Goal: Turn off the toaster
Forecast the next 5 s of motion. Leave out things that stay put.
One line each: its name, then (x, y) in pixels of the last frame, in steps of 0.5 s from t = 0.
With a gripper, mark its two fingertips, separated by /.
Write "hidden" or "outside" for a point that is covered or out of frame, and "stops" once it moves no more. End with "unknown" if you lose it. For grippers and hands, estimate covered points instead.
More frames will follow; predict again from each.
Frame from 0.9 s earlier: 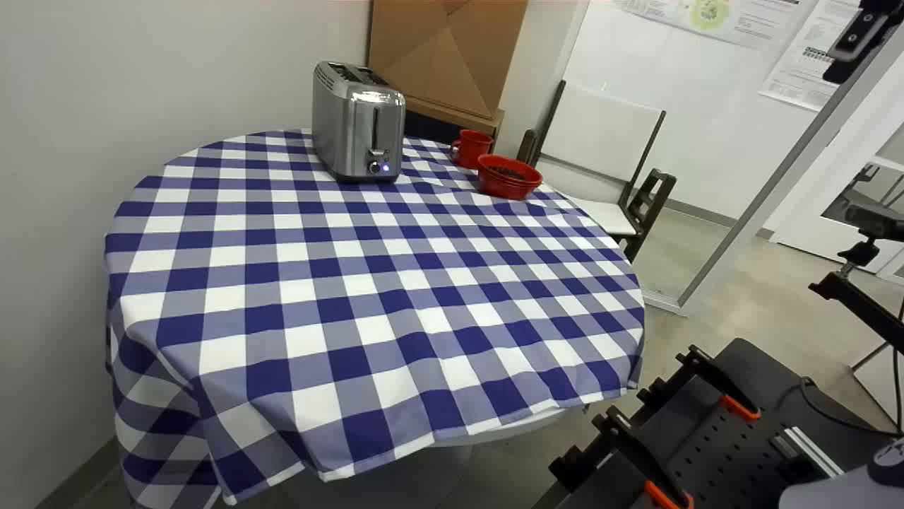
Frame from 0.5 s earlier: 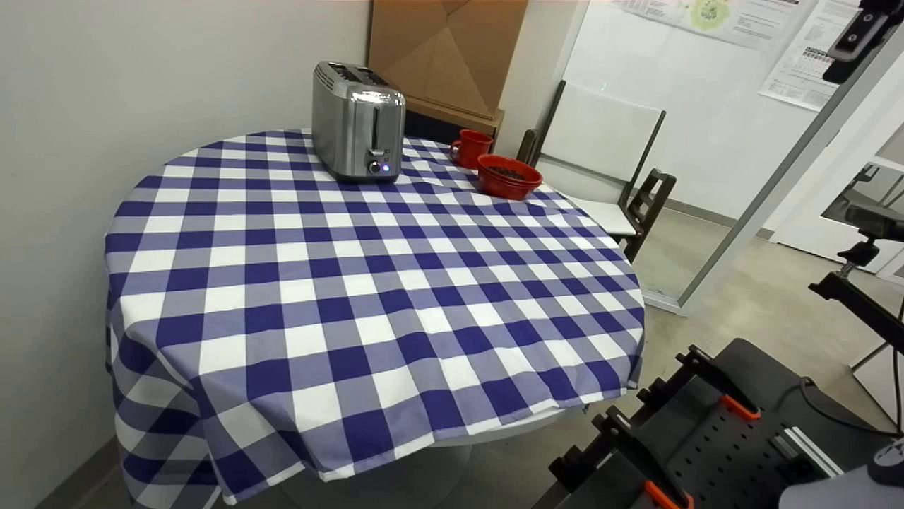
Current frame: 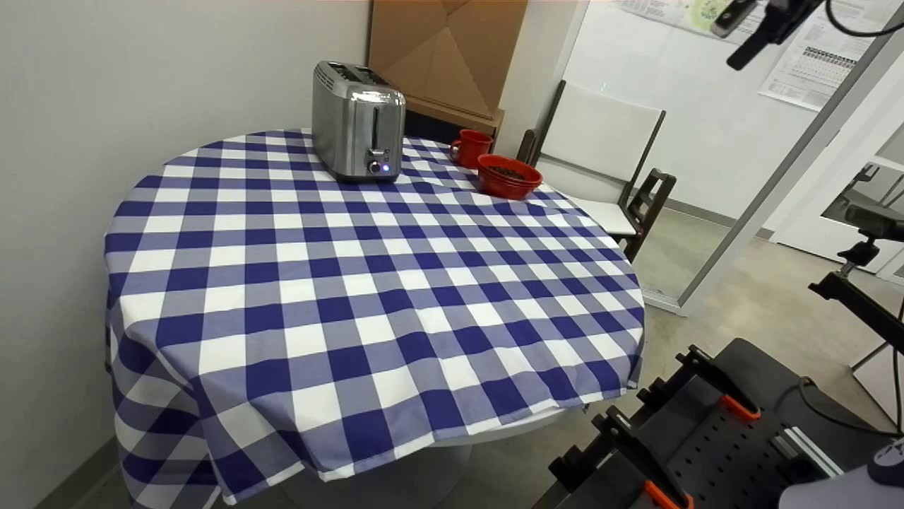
toaster lever: (377, 151) (377, 151) (377, 151) (377, 151) (377, 151) (377, 151) (377, 151) (377, 149) (380, 124) stops
gripper: (733, 67)/(716, 39) (612, 101)/(581, 83) (548, 120)/(514, 108) (505, 145)/(471, 136) (466, 158)/(431, 150) (449, 175)/(415, 171) (427, 168)/(393, 166) (422, 171)/(389, 171) (423, 178)/(390, 178) (439, 173)/(403, 165) (462, 134)/(424, 122)

